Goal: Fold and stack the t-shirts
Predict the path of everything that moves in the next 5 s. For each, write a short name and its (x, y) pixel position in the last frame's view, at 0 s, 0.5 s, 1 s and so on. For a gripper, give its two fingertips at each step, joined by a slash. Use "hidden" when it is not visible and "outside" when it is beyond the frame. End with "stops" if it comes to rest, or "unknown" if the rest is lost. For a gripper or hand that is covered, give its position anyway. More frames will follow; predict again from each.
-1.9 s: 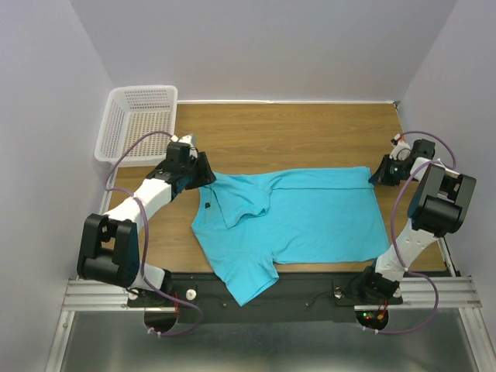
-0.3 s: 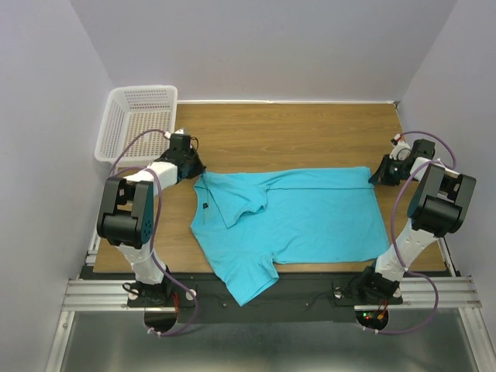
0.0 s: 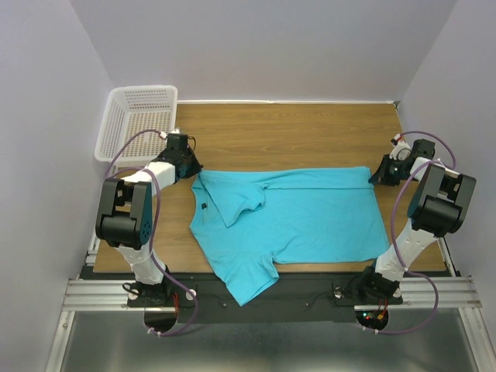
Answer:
robot's left gripper: (199, 169)/(199, 169) (195, 162)/(203, 158) (249, 196)/(258, 198) (256, 199)/(266, 202) (261, 202)/(265, 203) (270, 200)/(270, 200) (262, 197)/(274, 202) (202, 162)/(214, 158) (204, 170)/(214, 166) (204, 175)/(213, 171) (207, 173)/(207, 173)

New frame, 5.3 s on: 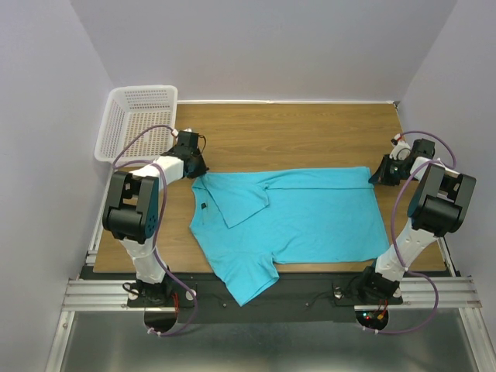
turquoise t-shirt: (282, 221) (281, 221) (281, 221) (281, 221) (281, 221) (281, 221) (281, 221) (281, 221) (281, 214) (281, 203) (281, 192)
robot's left gripper: (203, 173)/(203, 173) (198, 172)/(201, 171) (195, 162)/(209, 158) (180, 162)/(201, 154) (197, 228)/(211, 213) (188, 185)/(206, 178) (190, 171)/(208, 167) (194, 176)/(208, 172) (200, 176)/(205, 175) (202, 168)/(202, 168) (204, 146)/(204, 146)
robot's right gripper: (370, 181)/(370, 181) (369, 181)/(369, 181) (365, 179)/(370, 180) (367, 187)/(374, 180) (363, 223)/(367, 212) (365, 168)/(373, 167) (361, 171)/(369, 173) (359, 170)/(363, 171) (360, 171)/(362, 171) (360, 170)/(360, 170) (361, 151)/(361, 151)

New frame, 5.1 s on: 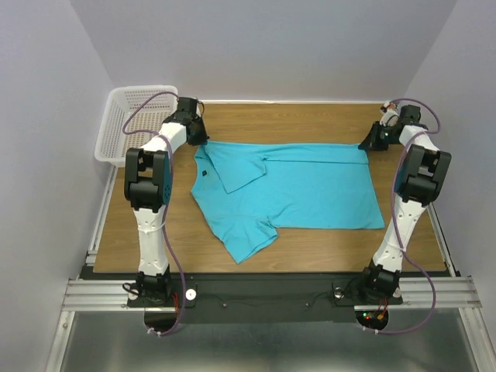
robot's left gripper: (205, 143)/(205, 143) (197, 131)/(209, 127) (196, 131)/(214, 128) (200, 218)/(216, 209) (221, 238)/(235, 226) (224, 260)/(237, 245) (231, 257)/(237, 250) (236, 248)/(236, 248) (234, 243)/(234, 243) (236, 239)/(236, 239) (237, 237)/(237, 237)
robot's right gripper: (359, 147)/(360, 147) (365, 139)/(372, 140) (355, 177)/(361, 168) (355, 225)/(358, 213) (356, 219)/(360, 209) (356, 211)/(361, 202) (356, 209)/(362, 200) (357, 217)/(362, 206) (368, 221)/(372, 211) (374, 226)/(378, 216) (376, 220)/(376, 220)

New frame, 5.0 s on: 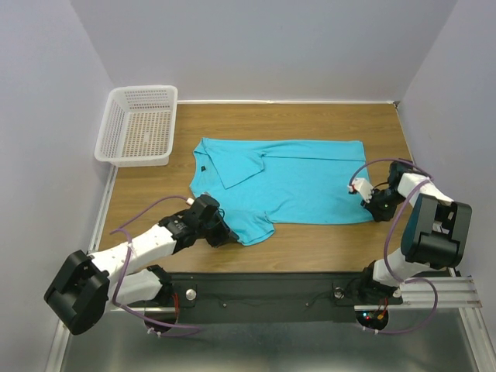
turquoise t-shirt: (279, 185) (278, 183) (278, 179) (277, 175) stops
robot's left gripper: (237, 237)/(237, 237) (235, 229)/(235, 229) (220, 205)/(220, 205) (211, 188)/(211, 188) (204, 192)/(204, 192) (205, 201)/(205, 201) (207, 208)/(207, 208) (207, 201)/(207, 201) (206, 197)/(206, 197) (203, 193)/(203, 193) (203, 192)/(203, 192)
robot's right gripper: (376, 220)/(376, 220) (376, 203)/(376, 203) (375, 196)/(375, 196) (375, 189)/(375, 189) (377, 194)/(377, 194) (375, 195)/(375, 195) (375, 189)/(375, 189) (372, 189)/(372, 189) (370, 188)/(370, 188) stops

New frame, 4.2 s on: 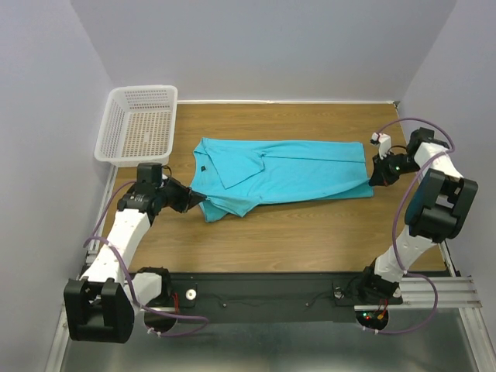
robot's left gripper: (204, 197)/(204, 197) (203, 192)/(203, 192) (202, 189)/(202, 189) (202, 188)/(202, 188) (204, 187)/(204, 187) (205, 181)/(205, 181) (204, 179)/(204, 179) (203, 177)/(203, 177) (203, 178)/(203, 178) (203, 174)/(203, 174) (204, 172)/(204, 172)
robot's right gripper: (370, 184)/(370, 184) (368, 186)/(368, 186) (369, 193)/(369, 193) (370, 210)/(370, 210) (368, 206)/(368, 206) (366, 198)/(366, 198) (366, 196)/(366, 196) (366, 193)/(366, 193) (365, 192)/(365, 192) (366, 187)/(366, 187) (365, 186)/(365, 186)

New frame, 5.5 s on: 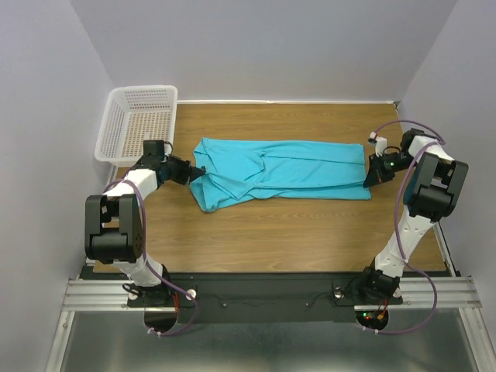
robot's left gripper: (204, 172)/(204, 172) (204, 172)/(204, 172) (205, 171)/(205, 171) (205, 167)/(205, 167) (206, 163)/(206, 163) (204, 159)/(207, 151) (198, 159)/(215, 157) (194, 170)/(208, 173) (203, 175)/(211, 176) (203, 174)/(211, 175) (207, 174)/(207, 174)
robot's right gripper: (364, 186)/(364, 186) (364, 183)/(365, 183) (367, 173)/(371, 172) (360, 165)/(365, 164) (352, 179)/(356, 178) stops

